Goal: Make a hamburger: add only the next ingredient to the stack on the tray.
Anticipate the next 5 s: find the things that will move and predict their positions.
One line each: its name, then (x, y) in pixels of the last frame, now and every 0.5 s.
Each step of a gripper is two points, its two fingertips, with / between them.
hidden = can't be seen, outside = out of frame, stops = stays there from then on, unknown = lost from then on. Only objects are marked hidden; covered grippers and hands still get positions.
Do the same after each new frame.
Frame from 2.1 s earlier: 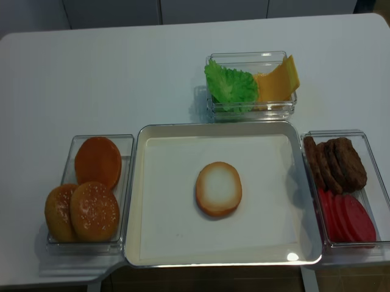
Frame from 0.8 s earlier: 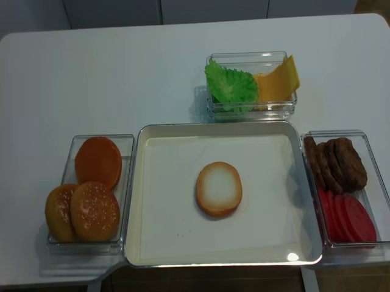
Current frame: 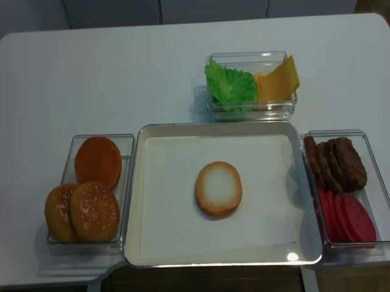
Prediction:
green lettuce leaf: (228, 85) (228, 85) (228, 85) (228, 85) (228, 85) (228, 86) (227, 87) (226, 86) (231, 79) (248, 105) (251, 136)
black robot gripper: outside (330, 125)/(334, 128) (302, 60)/(306, 63) (228, 54)/(235, 57) (196, 69)/(211, 72) (199, 72)/(211, 74) (203, 74)/(210, 75) (207, 69)/(212, 70) (221, 52)/(225, 54) (240, 74)/(244, 76) (243, 107)/(247, 109)

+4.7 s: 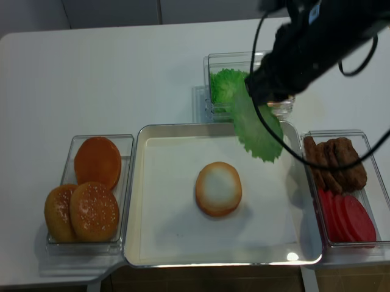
green lettuce leaf: (256, 121) (248, 144) (241, 160) (236, 163) (232, 167) (227, 179) (223, 189) stops
black robot gripper: (247, 89)/(252, 92) (240, 117)/(244, 119) (234, 135)/(238, 136) (229, 138)/(233, 139) (223, 144)/(227, 144) (218, 157)/(223, 157) (211, 168)/(222, 165) (237, 171)/(254, 167) (288, 170)/(303, 169) (341, 217)/(352, 221) (368, 254)/(377, 260)

